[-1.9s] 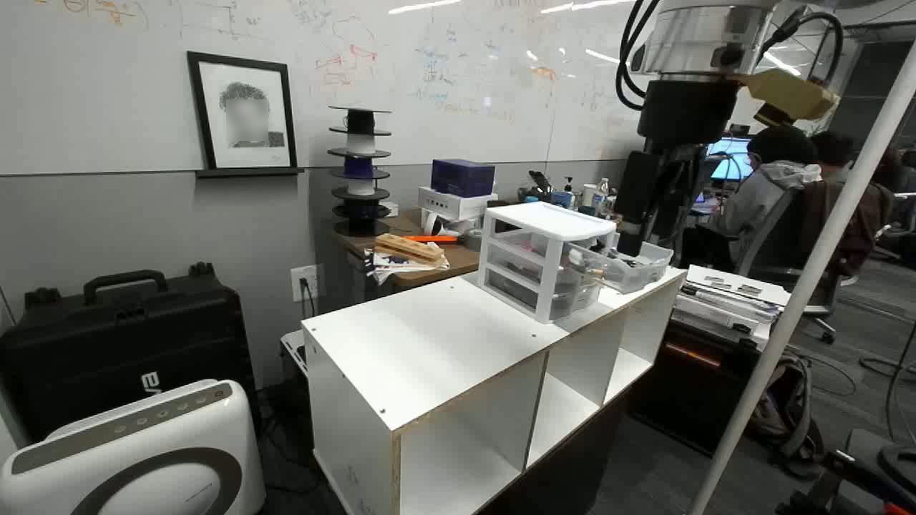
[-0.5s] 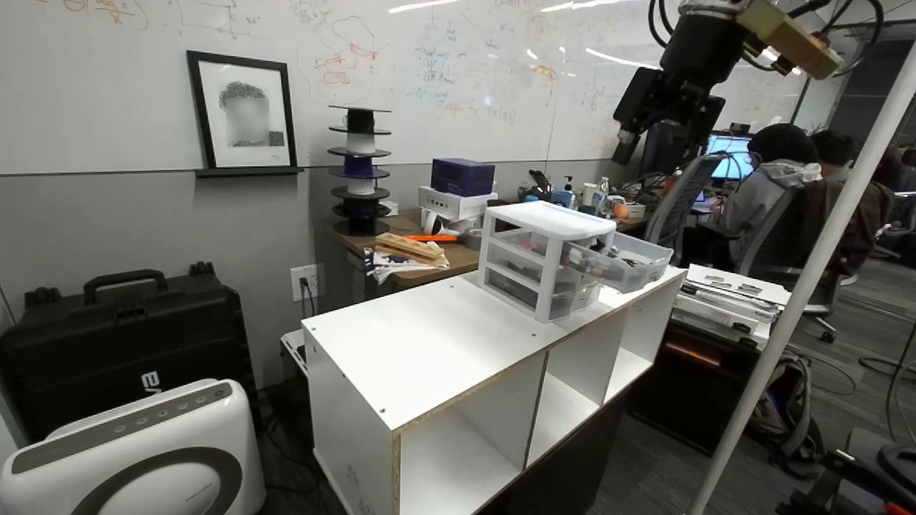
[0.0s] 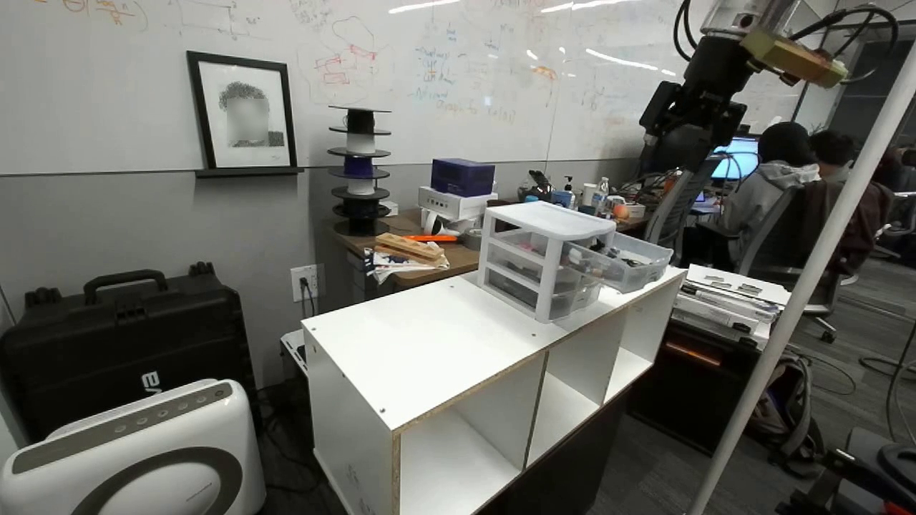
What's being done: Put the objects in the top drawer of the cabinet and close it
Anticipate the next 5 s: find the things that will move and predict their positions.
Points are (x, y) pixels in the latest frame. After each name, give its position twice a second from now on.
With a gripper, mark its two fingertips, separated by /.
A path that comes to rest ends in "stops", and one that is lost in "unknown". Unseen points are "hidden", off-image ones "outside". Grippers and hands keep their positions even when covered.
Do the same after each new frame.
gripper: (688, 172)/(647, 165) (710, 211)/(674, 210) (679, 224)/(646, 222) (612, 248)/(581, 241) (601, 255)/(571, 242) (610, 267)/(577, 253) (635, 274)/(600, 260) (620, 266)/(587, 252) (616, 276)/(583, 262) (617, 283)/(593, 274) (607, 280)/(601, 278)

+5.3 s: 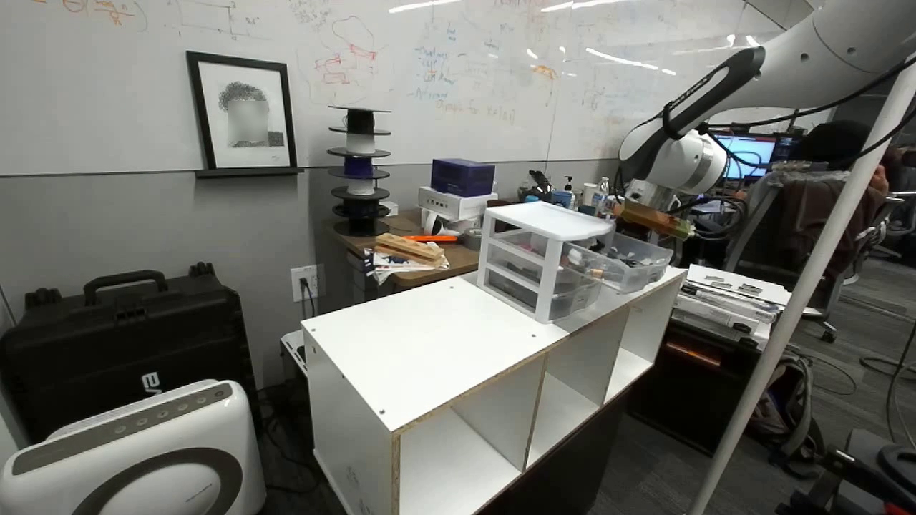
small plastic bag with green contents: hidden hidden (641, 197) (642, 191) (609, 229) (607, 248) (611, 254) stops
gripper: (609, 277)/(606, 277) (622, 246)/(619, 245) (639, 203)/(637, 202) (636, 191)/(635, 191) (605, 230)/(603, 230) (605, 245)/(604, 245) (616, 249)/(605, 250) (624, 230)/(590, 229) (654, 192)/(614, 180) (687, 205)/(649, 193) (646, 224)/(613, 215)

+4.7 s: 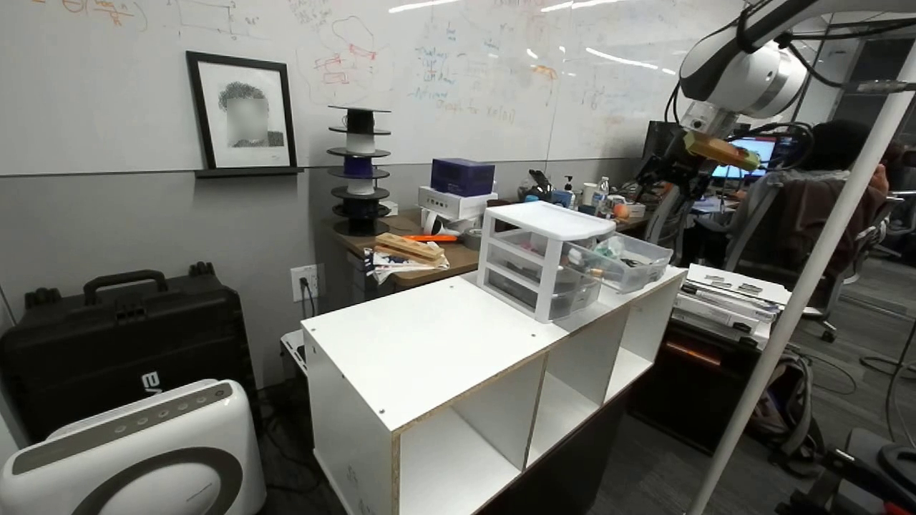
gripper: (672, 213)/(637, 203) (630, 236)/(599, 229) (635, 247)/(604, 244) (637, 258)/(606, 257) (643, 270)/(613, 272) (641, 271)/(627, 273) (634, 268)/(622, 269) (625, 235)/(614, 236) (623, 210)/(621, 210) (637, 216)/(622, 215) (646, 240)/(613, 236)

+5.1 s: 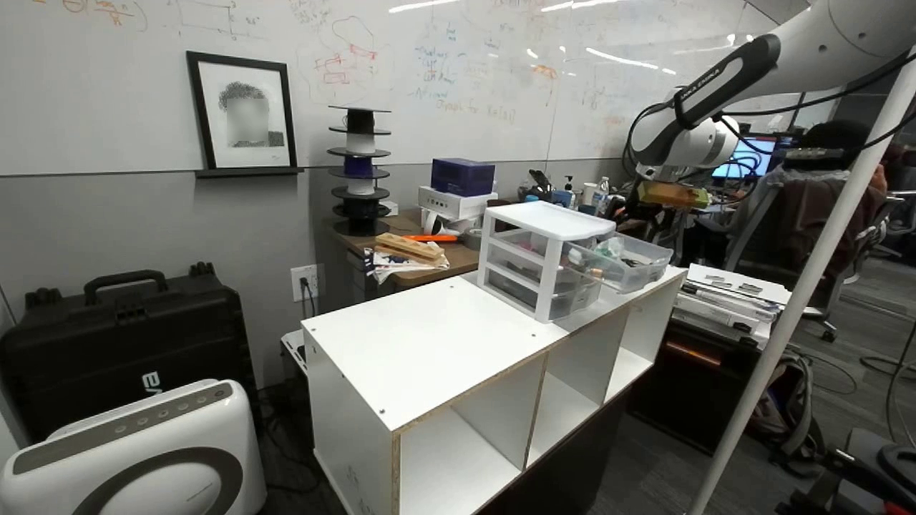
small clear plastic bag: hidden hidden hidden hidden hidden hidden (611, 210) (628, 187) (624, 194) (607, 234) (604, 246)
gripper: (646, 243)/(612, 240) (642, 252)/(608, 250) (646, 259)/(612, 258) (642, 267)/(610, 267) (630, 268)/(616, 268) (629, 265)/(615, 265) (619, 224)/(604, 221) (631, 186)/(615, 183) (640, 179)/(624, 177) (605, 241)/(590, 242) (602, 243)/(586, 246)

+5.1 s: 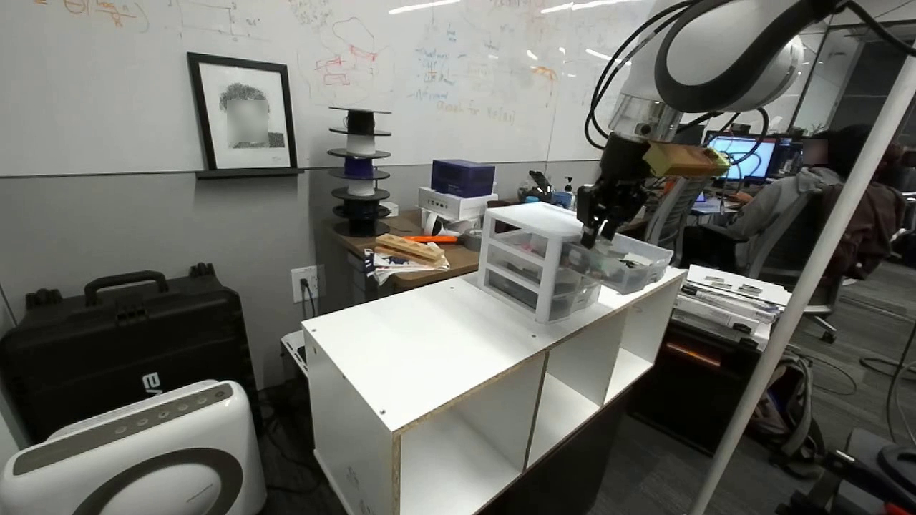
small clear plastic bag: (604, 246) (624, 249) (643, 240) (643, 242) (637, 249) stops
gripper: (602, 243)/(587, 246) (619, 246)/(603, 250) (644, 236)/(627, 238) (641, 235)/(625, 236) (637, 243)/(620, 244) (646, 235)/(609, 237) (638, 225)/(598, 223) (647, 215)/(608, 218) (677, 245)/(644, 255) (703, 283)/(674, 300) (713, 278)/(686, 294)

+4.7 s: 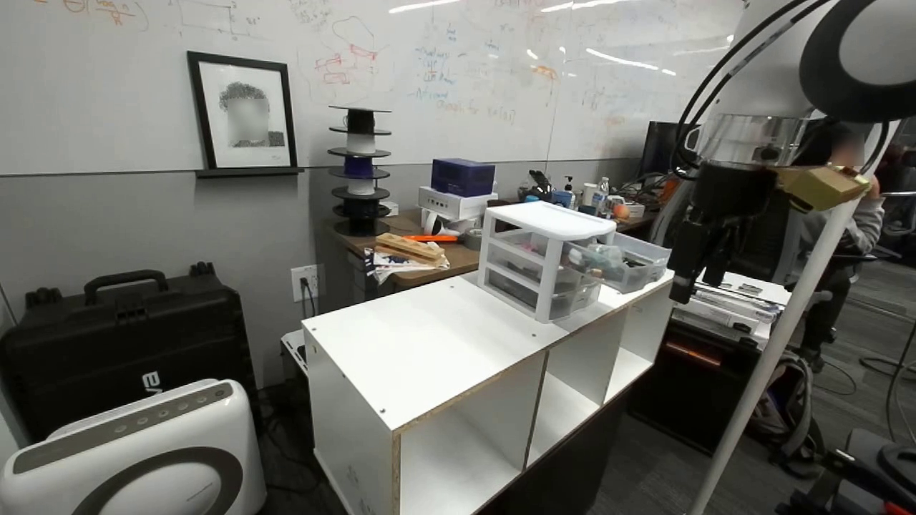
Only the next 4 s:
small plastic bag with green contents: (610, 260) (610, 260) (601, 258) (587, 255) (577, 253) hidden hidden hidden hidden
small clear plastic bag: (635, 253) (635, 253) (625, 251) (609, 247) (597, 245) hidden hidden hidden hidden
clear plastic drawer: (617, 259) (617, 259) (607, 256) (591, 252) (572, 246) (544, 237) stops
gripper: (708, 284)/(679, 301) (715, 273)/(690, 288) (696, 284)/(681, 294) (653, 282)/(651, 283) (622, 273)/(621, 273) (587, 266)/(586, 266) (588, 266)/(585, 266) (607, 249)/(585, 255) (634, 255)/(600, 268)

